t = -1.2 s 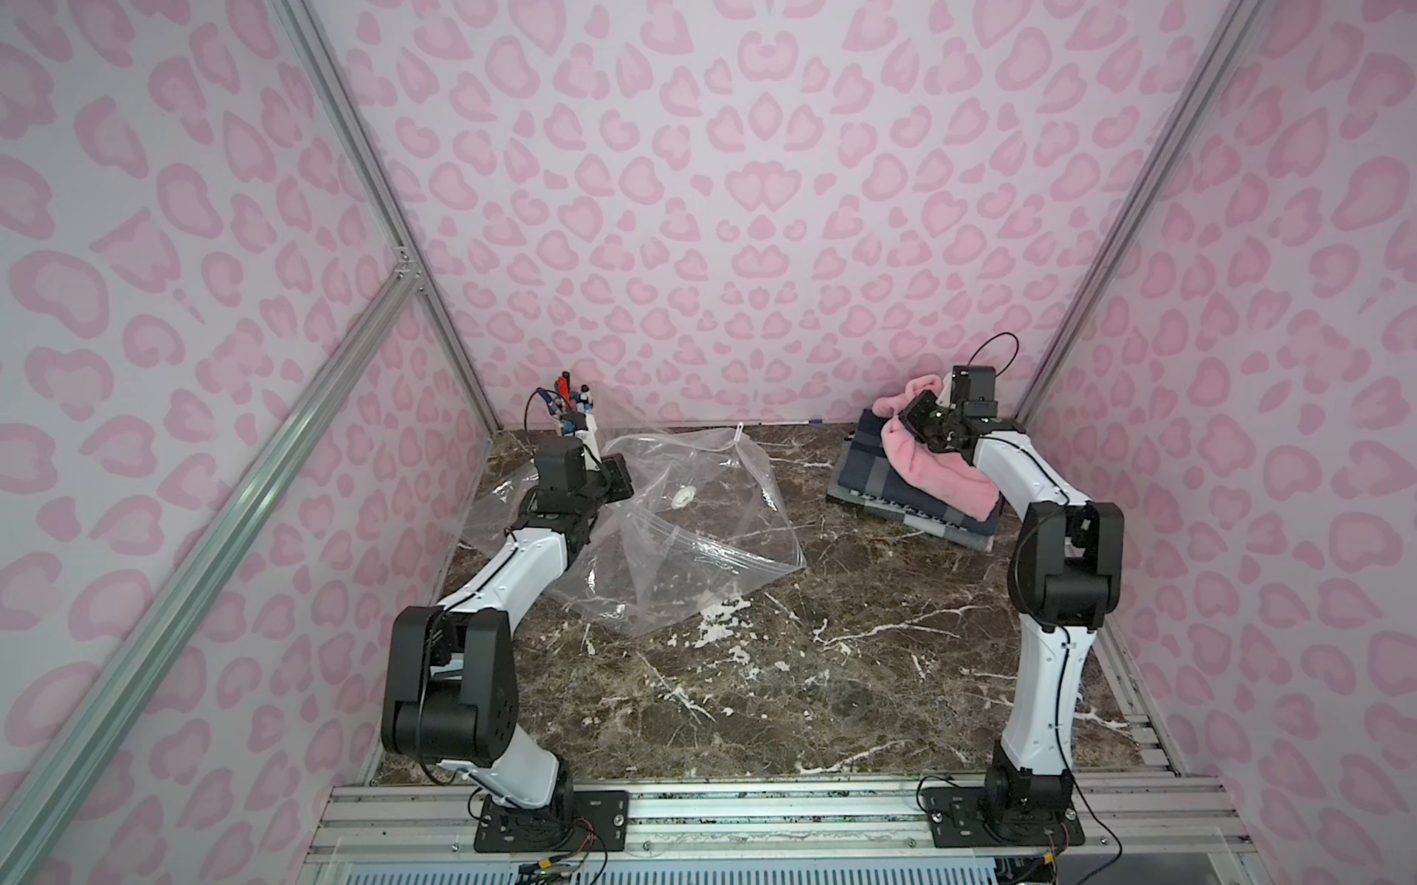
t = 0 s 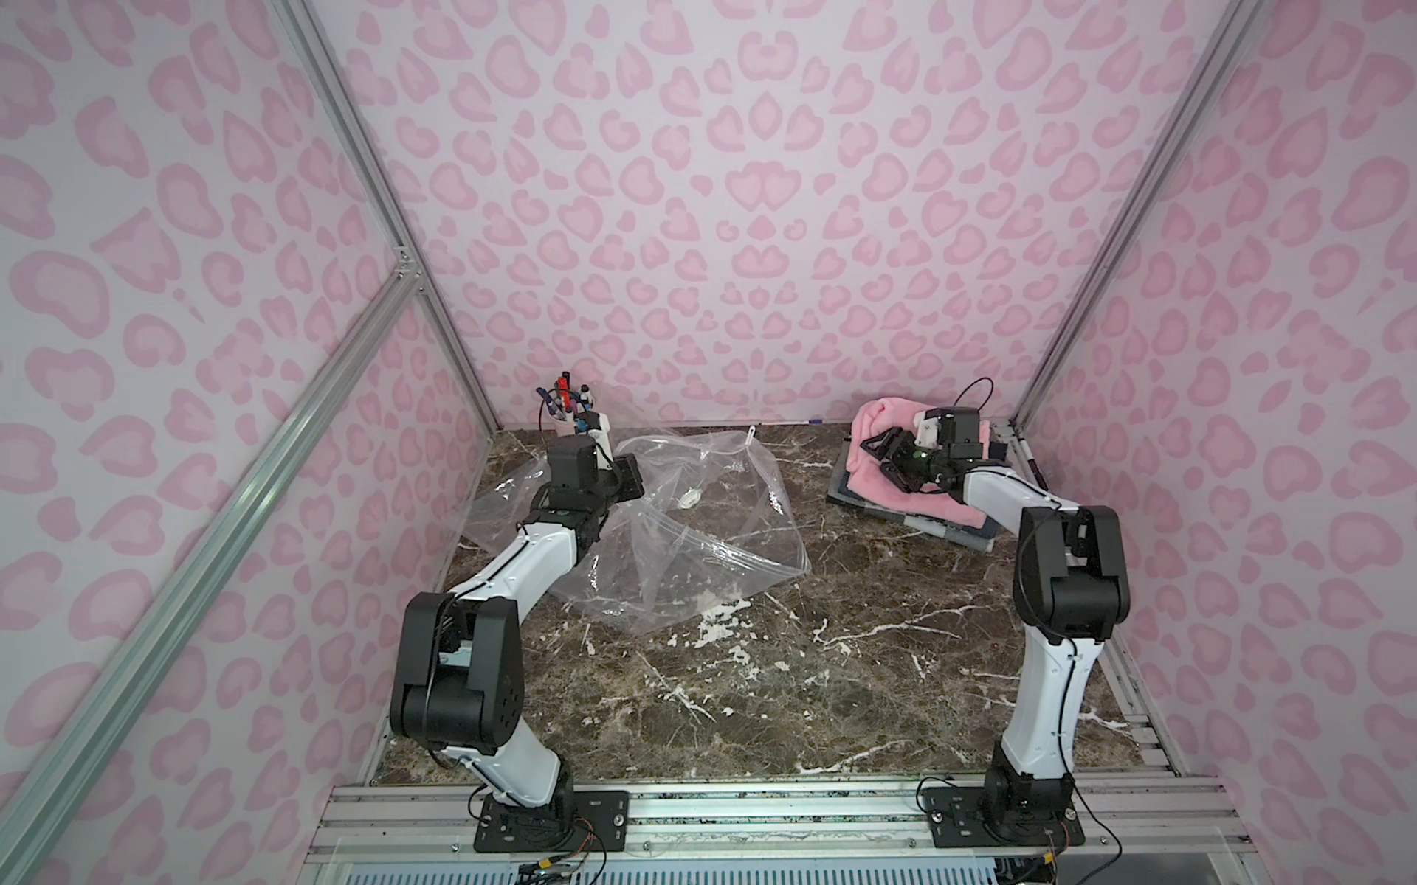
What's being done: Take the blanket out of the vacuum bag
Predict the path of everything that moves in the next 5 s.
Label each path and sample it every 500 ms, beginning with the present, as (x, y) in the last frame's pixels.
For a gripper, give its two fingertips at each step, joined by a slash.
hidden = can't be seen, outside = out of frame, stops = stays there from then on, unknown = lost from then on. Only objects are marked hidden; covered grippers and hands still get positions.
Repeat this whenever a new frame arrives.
clear plastic vacuum bag: (653, 524) (653, 524) (653, 523) (653, 522) (654, 521) (655, 518) (660, 516) (676, 509) (684, 506) stops
robot's left gripper: (635, 462)/(636, 462) (639, 465)/(640, 464) (639, 461)/(640, 460) (640, 456)/(641, 456) (640, 454)/(642, 454) (639, 450)/(640, 450) (638, 450)/(639, 450) (677, 408)/(686, 407) (686, 420)/(726, 435) (570, 532)/(626, 533) (564, 550)/(619, 552)
robot's right gripper: (865, 444)/(881, 466) (916, 405)/(930, 428) (941, 392)/(958, 414) (933, 482)/(950, 505) (897, 383)/(912, 400) (879, 376)/(892, 390) (870, 379)/(881, 394) (886, 349)/(901, 365) (944, 433)/(985, 443) (956, 545)/(1011, 559) (958, 567)/(1015, 576)

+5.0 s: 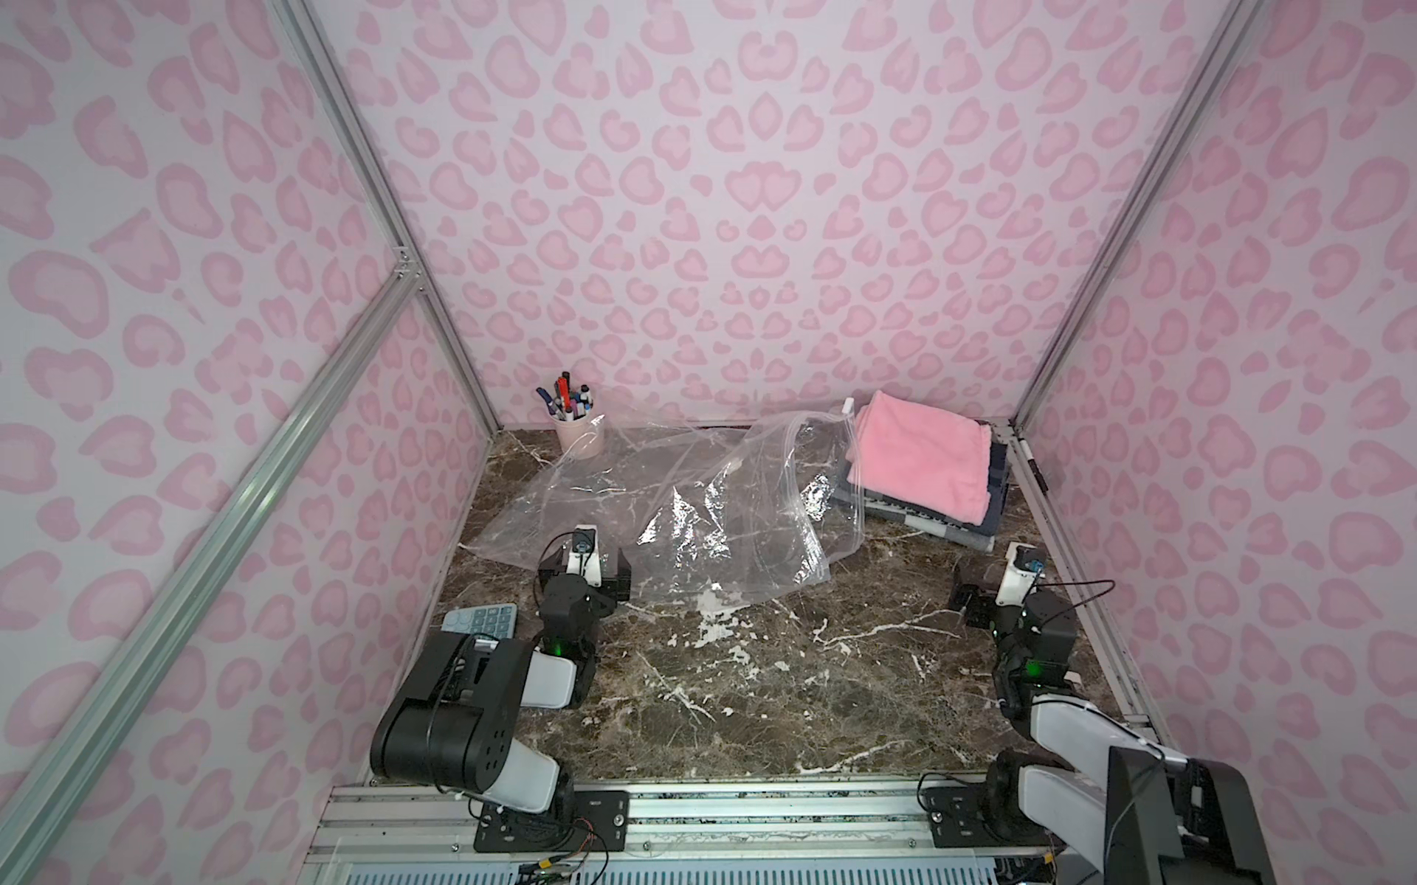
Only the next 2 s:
robot's right gripper: (957, 566)/(1014, 575) (936, 539)/(993, 539) (938, 537)/(996, 538) (946, 544)/(1005, 549) (930, 543)/(987, 539)

